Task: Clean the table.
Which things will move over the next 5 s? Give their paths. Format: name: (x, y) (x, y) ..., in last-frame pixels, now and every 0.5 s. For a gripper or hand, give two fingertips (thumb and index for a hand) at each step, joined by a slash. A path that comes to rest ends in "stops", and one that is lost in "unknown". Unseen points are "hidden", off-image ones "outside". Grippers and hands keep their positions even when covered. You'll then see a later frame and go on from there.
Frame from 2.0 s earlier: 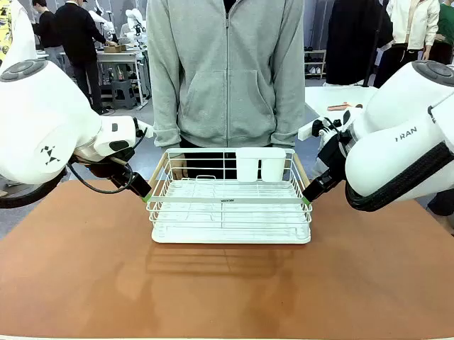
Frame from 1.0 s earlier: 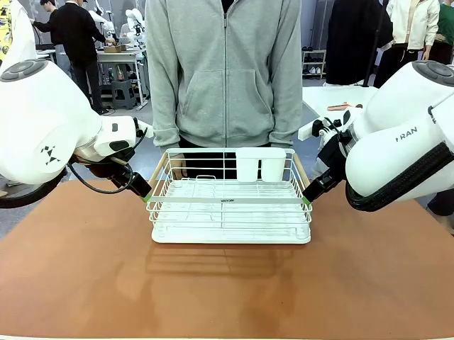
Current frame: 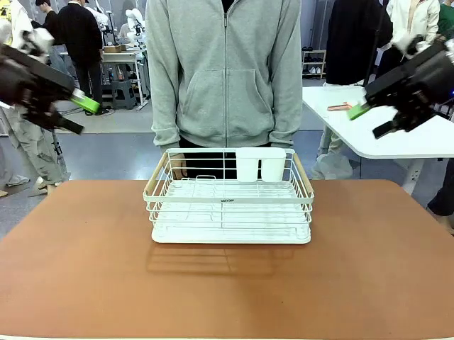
pink-handled lint roller: (347, 106) (347, 106) (347, 106) (347, 106) (347, 106) (347, 106) (347, 106) (353, 98) (336, 90) (260, 100) (214, 117)
hand on the left: (185, 175)/(179, 181) (187, 175)/(180, 181) (184, 175)/(179, 181) (184, 175)/(178, 181) (189, 177)/(182, 183) (210, 175)/(204, 183) (248, 160)/(242, 169) (256, 157)/(249, 165) (250, 156)/(244, 164) (245, 139)/(240, 146) (221, 113)/(228, 112)
hand on the right: (273, 171)/(278, 177) (274, 171)/(279, 177) (272, 170)/(277, 176) (268, 166)/(273, 174) (273, 148)/(277, 154) (307, 112)/(313, 113) (332, 106)/(333, 110) (349, 99)/(346, 104) (340, 86)/(340, 92) (264, 94)/(267, 100) (228, 99)/(227, 107)
robot's left gripper: (101, 114)/(88, 133) (3, 89)/(4, 124) outside outside stops
robot's right gripper: (369, 136)/(346, 119) outside/(451, 83) outside outside stops

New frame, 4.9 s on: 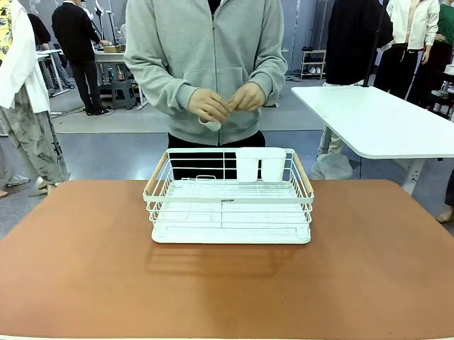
pink-handled lint roller: (215, 119) (200, 112) (155, 115) (108, 122) (78, 127) (78, 122) (76, 125) (74, 128) (74, 132) (75, 135) (77, 135)
hand on the left: (224, 113)/(231, 111) (203, 111)/(206, 113) (152, 113)/(144, 117) (102, 116)/(87, 121) (73, 119)/(57, 120) (74, 115)/(58, 115) (71, 118)/(55, 118) (69, 121)/(52, 121) (69, 125)/(51, 126) (71, 127)/(53, 127) (73, 127)/(55, 127)
hand on the right: (232, 102)/(229, 110) (225, 95)/(229, 102) (267, 119)/(271, 128) (294, 146)/(297, 154) (298, 165)/(300, 172) (301, 168)/(304, 176) (294, 169)/(297, 177) (287, 170)/(290, 177) (283, 171)/(286, 178) stops
robot's left gripper: outside outside outside outside outside outside (3, 74)/outside (34, 85)/(17, 123) (50, 95)/(33, 132) (54, 103)/(36, 139) (53, 119)/(49, 128)

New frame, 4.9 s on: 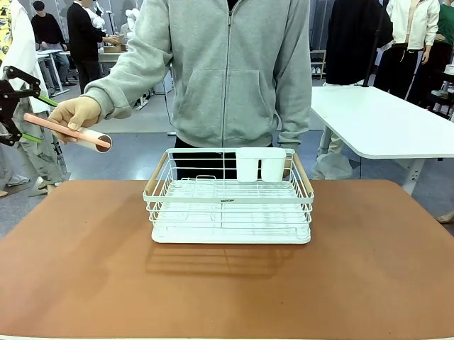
white wire dish rack: (229, 198) (229, 198) (229, 198) (229, 198) (229, 198) (229, 198) (229, 198) (231, 189) (233, 176) (236, 164) (237, 149)
hand on the left: (72, 127)/(55, 127) (74, 126)/(57, 127) (76, 126)/(60, 127) (104, 147)/(96, 151) (148, 165)/(143, 170) (174, 169)/(168, 176) (165, 162)/(156, 172) (164, 151)/(154, 164) (164, 139)/(154, 155) (165, 128)/(154, 147) (168, 114)/(158, 134)
hand on the right: (282, 170)/(284, 177) (282, 170)/(285, 177) (283, 171)/(286, 178) (284, 171)/(287, 178) (284, 171)/(287, 178) (286, 168)/(290, 176) (291, 162)/(298, 172) (295, 152)/(303, 165) (297, 142)/(308, 157) (300, 131)/(313, 148) (300, 117)/(313, 135)

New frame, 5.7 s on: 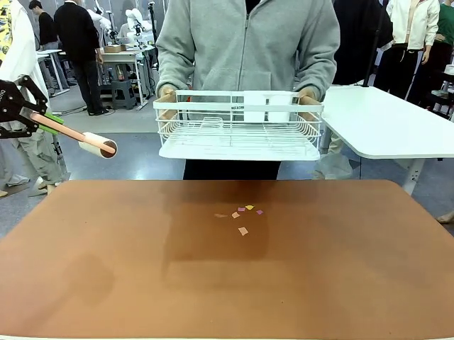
white wire dish rack: (239, 127) (216, 113) (203, 102) (206, 98) (213, 97) (218, 96) (221, 96) (221, 96) (220, 96) (216, 96) (215, 96)
pink-handled lint roller: (84, 138) (89, 147) (96, 153) (98, 155) (109, 175) (117, 197) (121, 203) (124, 203) (135, 203) (167, 195) (181, 200)
hand on the left: (172, 93)/(165, 113) (161, 83)/(153, 102) (153, 76)/(144, 94) (156, 74)/(148, 92) (165, 73)/(157, 91) (170, 73)/(162, 90) (172, 71)/(164, 89) (172, 70)/(164, 89) (166, 73)/(161, 93) stops
hand on the right: (299, 96)/(311, 115) (268, 86)/(278, 103) (250, 77)/(259, 93) (251, 73)/(260, 89) (260, 72)/(268, 89) (266, 71)/(275, 88) (269, 72)/(278, 89) (269, 72)/(278, 89) (267, 72)/(276, 89) (264, 72)/(273, 89) (263, 72)/(272, 89)
robot's left gripper: (60, 122)/(56, 130) (64, 122)/(60, 129) (79, 136)/(76, 142) (75, 134)/(72, 139) (90, 156)/(86, 160) (100, 179)/(96, 183) (104, 185)/(100, 189) (107, 185)/(103, 189) (115, 186)/(112, 190) (150, 181)/(146, 186) (168, 182)/(164, 187)

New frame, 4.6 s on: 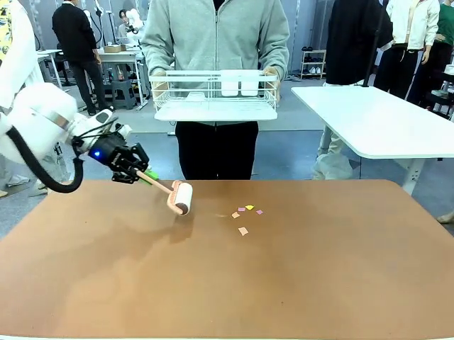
pink-handled lint roller: (173, 194) (183, 201) (189, 202) (204, 202) (213, 203) (219, 203) (234, 204) (251, 204) (266, 205) (270, 185) (264, 176)
yellow paper scrap: (250, 208) (250, 208) (250, 208) (250, 208) (250, 208) (250, 208) (250, 208) hidden (270, 195) (277, 177) (272, 168)
purple paper scrap: (260, 212) (260, 212) (260, 212) (260, 212) (260, 212) (260, 212) (260, 212) hidden (277, 199) (284, 181) (280, 171)
robot's left gripper: (156, 179)/(152, 184) (168, 185)/(164, 189) (173, 188)/(169, 192) (189, 187)/(185, 191) (199, 189)/(195, 193) (202, 189)/(198, 193) (218, 191)/(214, 195) (235, 192)/(230, 196) (251, 191)/(246, 195) (255, 174)/(250, 178) (247, 158)/(242, 163)

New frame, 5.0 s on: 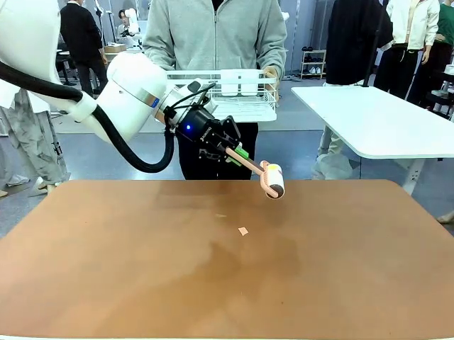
pink-handled lint roller: (264, 176) (242, 178) (216, 178) (195, 178) (192, 178) (192, 178) (192, 178) (192, 178) (192, 178) (173, 188) (168, 210)
yellow paper scrap: (272, 168) (251, 170) (226, 170) (205, 171) (203, 171) (203, 171) (202, 170) (203, 171) (203, 171) (185, 179) (181, 200)
purple paper scrap: (280, 171) (259, 175) (234, 175) (213, 176) (211, 176) (211, 176) (210, 175) (211, 176) (211, 176) (193, 185) (188, 207)
robot's left gripper: (247, 158)/(242, 163) (214, 154)/(209, 160) (174, 156)/(169, 162) (176, 158)/(171, 163) (175, 159)/(170, 164) (175, 158)/(170, 163) (175, 158)/(170, 163) (175, 159)/(170, 164) (175, 159)/(170, 164) (150, 172)/(145, 176) (153, 193)/(148, 198)

